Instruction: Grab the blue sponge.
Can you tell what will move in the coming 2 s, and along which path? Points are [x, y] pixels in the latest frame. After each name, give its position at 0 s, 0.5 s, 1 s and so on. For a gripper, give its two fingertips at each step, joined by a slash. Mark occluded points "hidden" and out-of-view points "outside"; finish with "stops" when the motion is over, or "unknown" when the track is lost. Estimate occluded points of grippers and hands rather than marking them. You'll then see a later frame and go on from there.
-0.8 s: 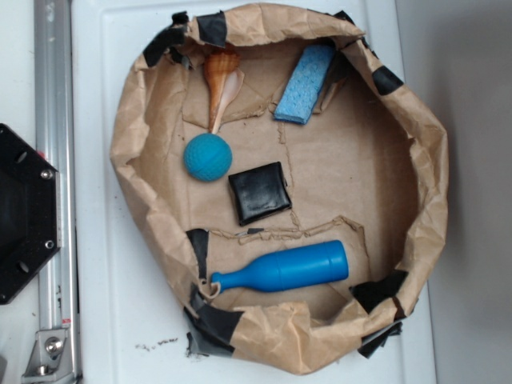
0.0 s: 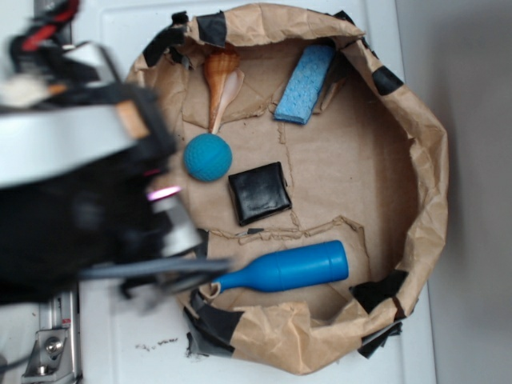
black robot gripper: [132, 136]/[164, 228] [225, 129]/[287, 181] [262, 97]/[331, 126] [281, 78]/[330, 93] [294, 78]/[325, 88]

